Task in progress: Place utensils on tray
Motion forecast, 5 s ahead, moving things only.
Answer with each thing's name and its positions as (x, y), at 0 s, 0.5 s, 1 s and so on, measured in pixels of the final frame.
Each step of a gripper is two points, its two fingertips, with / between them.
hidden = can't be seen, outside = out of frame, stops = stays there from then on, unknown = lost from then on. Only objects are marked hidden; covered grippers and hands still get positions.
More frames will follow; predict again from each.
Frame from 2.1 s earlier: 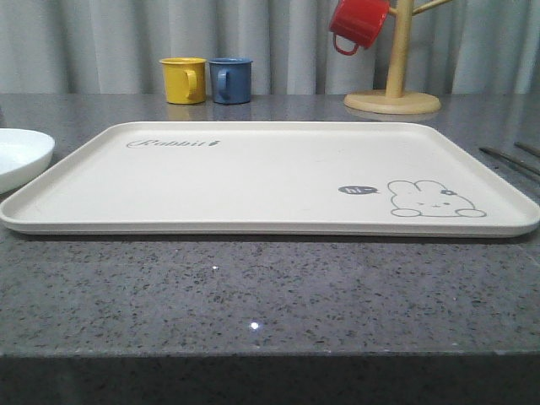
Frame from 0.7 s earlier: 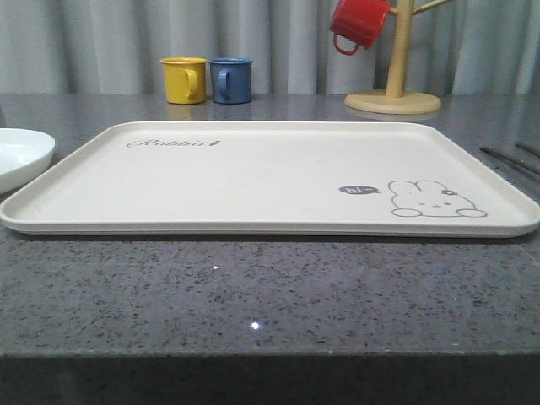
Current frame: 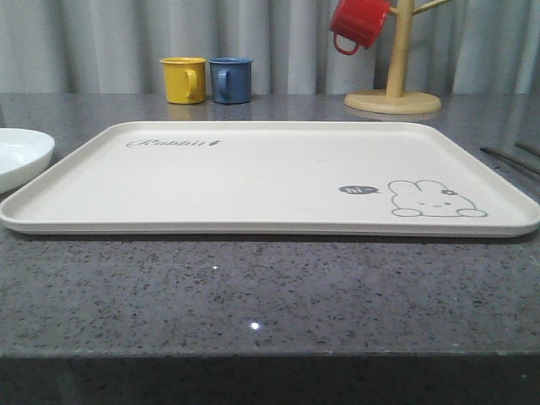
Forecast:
white plate: (22, 158) (22, 158) (22, 158) (22, 158) (24, 158) (28, 142) (47, 62) (110, 77) (132, 125) (153, 173) (154, 174)
robot's left gripper: outside outside outside outside outside outside outside (44, 50)/(45, 49) (89, 137)/(91, 136) (72, 97)/(104, 87) outside

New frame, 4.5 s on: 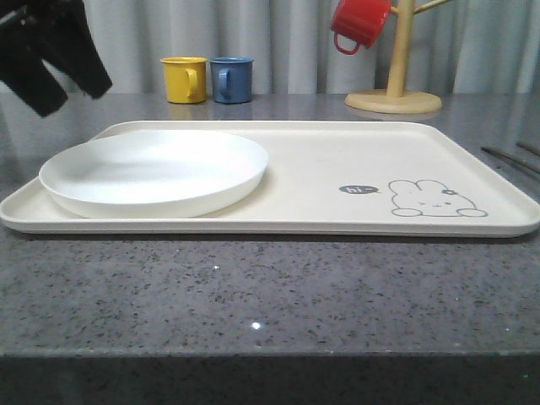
metal fork: (513, 160) (513, 160) (513, 160) (513, 160) (512, 159) (511, 159) (510, 158) (503, 123) (408, 121) (335, 179) (333, 180)
robot's left gripper: (73, 96)/(104, 86) outside outside outside stops
robot's right gripper: outside outside outside outside outside outside outside outside (389, 110)/(397, 110) (338, 163)/(346, 163) (316, 157)/(344, 160)

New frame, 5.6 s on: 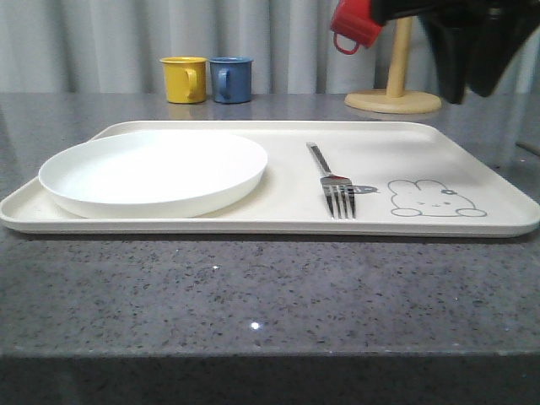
pair of metal chopsticks: (529, 149) (529, 149) (529, 149) (527, 146) (489, 146) (419, 160) (383, 178) stops
robot's right gripper: (456, 88)/(489, 81) outside outside outside (534, 141)/outside (416, 155)/(432, 158) (381, 164)/(409, 174) (434, 100)/(467, 106) outside outside outside

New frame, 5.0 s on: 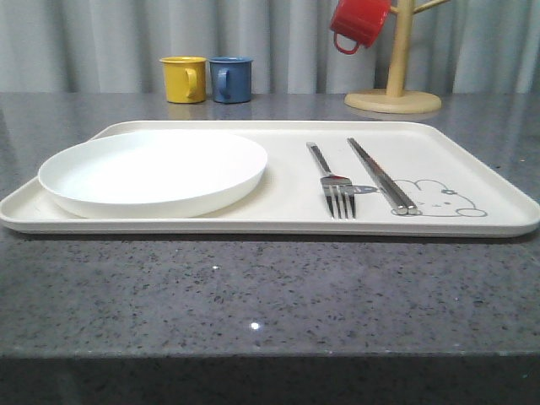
metal spoon: hidden (521, 97) (469, 123) (444, 162) (442, 174) stops
robot's right gripper: outside outside (448, 101)/(455, 104) (434, 158)/(442, 160) (422, 157)/(450, 163) (492, 47)/(534, 51) outside outside outside outside outside

